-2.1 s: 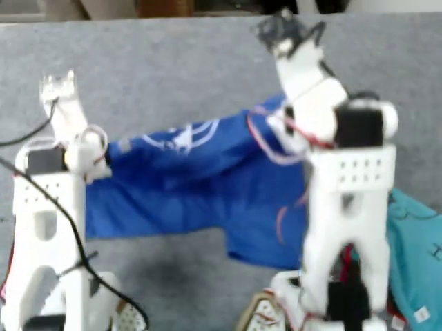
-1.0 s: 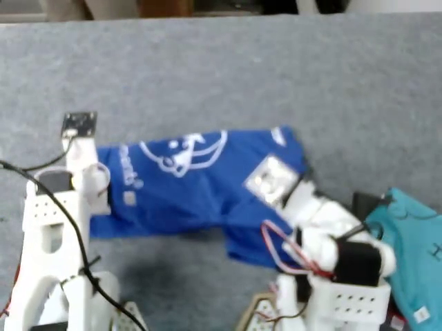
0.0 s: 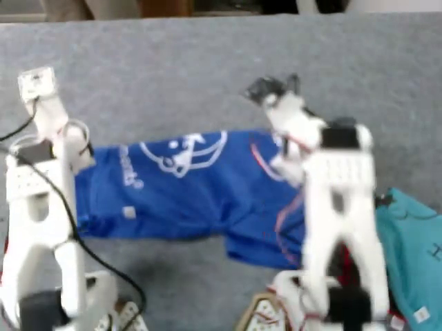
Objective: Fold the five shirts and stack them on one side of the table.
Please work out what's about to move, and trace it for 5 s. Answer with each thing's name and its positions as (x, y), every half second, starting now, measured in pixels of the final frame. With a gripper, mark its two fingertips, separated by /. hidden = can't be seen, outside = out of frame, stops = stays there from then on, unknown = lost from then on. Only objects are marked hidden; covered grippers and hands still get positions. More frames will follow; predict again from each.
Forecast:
blue T-shirt: (203, 192) (202, 191) (200, 185) (198, 179) (198, 179) (197, 178) (194, 172) (191, 166) stops
left gripper: (76, 172)/(92, 166) (90, 170)/(101, 166) (91, 150)/(102, 147) (88, 140)/(99, 137) (81, 142)/(90, 138) (78, 141)/(86, 138) (80, 134)/(88, 131) (76, 122)/(84, 118) (68, 119)/(78, 115) (65, 130)/(73, 126) (70, 134)/(77, 131)
right gripper: (285, 177)/(300, 168) (266, 157)/(276, 150) (264, 138)/(275, 131) (263, 126)/(273, 121) (263, 132)/(273, 127) (261, 138)/(270, 133) (256, 140)/(265, 134) (256, 134)/(265, 129) (251, 138)/(260, 133) (231, 155)/(241, 149) (226, 174)/(235, 168)

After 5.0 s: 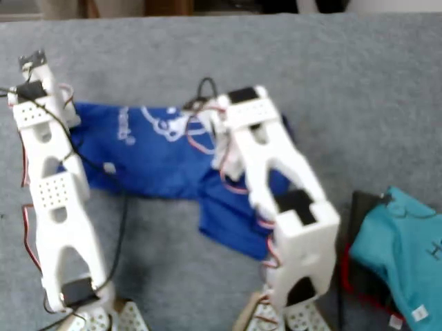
right gripper: (226, 174)/(235, 168) (219, 187)/(228, 181) (213, 200)/(221, 193) (212, 217)/(222, 209) (218, 196)/(231, 187) (225, 192)/(238, 183) (227, 210)/(239, 201) (229, 226)/(239, 217) (235, 227)/(245, 218) (253, 210)/(263, 202) (252, 191)/(264, 182)

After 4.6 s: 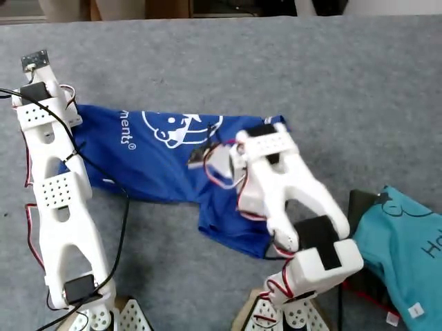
left gripper: (71, 134)/(79, 130) (71, 132)/(79, 129) (71, 127)/(79, 123) (75, 122)/(83, 118) (72, 116)/(82, 112) (61, 110)/(74, 103) (60, 109)/(73, 102) (60, 105)/(74, 98) (71, 122)/(84, 116) (70, 123)/(83, 117) (77, 126)/(89, 119)
right gripper: (252, 212)/(262, 204) (253, 185)/(264, 177) (251, 156)/(263, 149) (257, 137)/(267, 131) (265, 130)/(275, 124) (253, 145)/(264, 139) (231, 187)/(243, 177) (217, 200)/(230, 189) (217, 216)/(231, 205) (216, 217)/(233, 204) (229, 230)/(245, 217)

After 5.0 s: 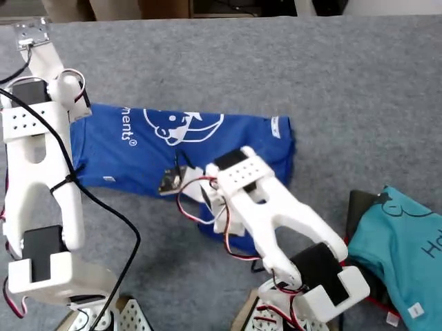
blue T-shirt: (192, 166) (191, 168) (190, 171) (189, 172) (183, 164) (177, 158) stops
right gripper: (229, 230)/(245, 217) (229, 233)/(242, 223) (230, 237)/(239, 229) (230, 238)/(235, 233) (232, 202)/(238, 198) (228, 169)/(234, 165) (225, 156)/(237, 150) (228, 179)/(244, 170) (231, 205)/(244, 196) (235, 201)/(245, 193) (238, 175)/(249, 167)

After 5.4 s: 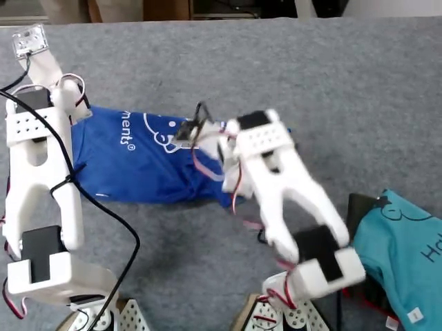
blue T-shirt: (176, 158) (176, 158) (176, 158) (175, 157) (175, 157) (174, 157) (173, 157) (174, 157) (176, 158) (178, 158) (192, 157)
left gripper: (77, 127)/(90, 120) (76, 130)/(88, 122) (75, 130)/(88, 122) (75, 130)/(88, 122) (75, 130)/(88, 122) (69, 136)/(85, 122) (61, 145)/(81, 130) (64, 147)/(83, 142) (74, 147)/(87, 143) (83, 147)/(92, 144) (132, 145)/(139, 144)
right gripper: (236, 192)/(250, 183) (229, 216)/(242, 204) (232, 199)/(238, 194) (234, 170)/(240, 165) (234, 142)/(243, 137) (254, 142)/(268, 134) (270, 166)/(283, 157) (277, 179)/(291, 169) (284, 179)/(297, 170) (290, 180)/(303, 170) (305, 182)/(318, 175)

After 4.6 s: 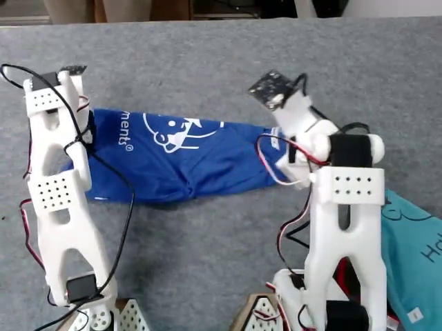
blue T-shirt: (178, 158) (196, 157) (214, 156) (230, 155) (236, 153) (238, 155) (238, 157) stops
left gripper: (85, 147)/(93, 144) (143, 145)/(150, 143) (201, 143)/(208, 143) (254, 142)/(260, 143) (274, 144)/(280, 146) (272, 137)/(285, 137) (218, 112)/(235, 110) (188, 117)/(202, 115) (187, 130)/(200, 129) (187, 130)/(200, 129) (178, 110)/(192, 108)
right gripper: (291, 180)/(305, 170) (309, 182)/(322, 176) (326, 184)/(339, 183) (340, 185)/(353, 188) (340, 185)/(353, 188) (340, 185)/(353, 188) (315, 172)/(330, 171) (281, 167)/(296, 163) (271, 177)/(283, 173) (275, 183)/(285, 177) (282, 152)/(296, 146)

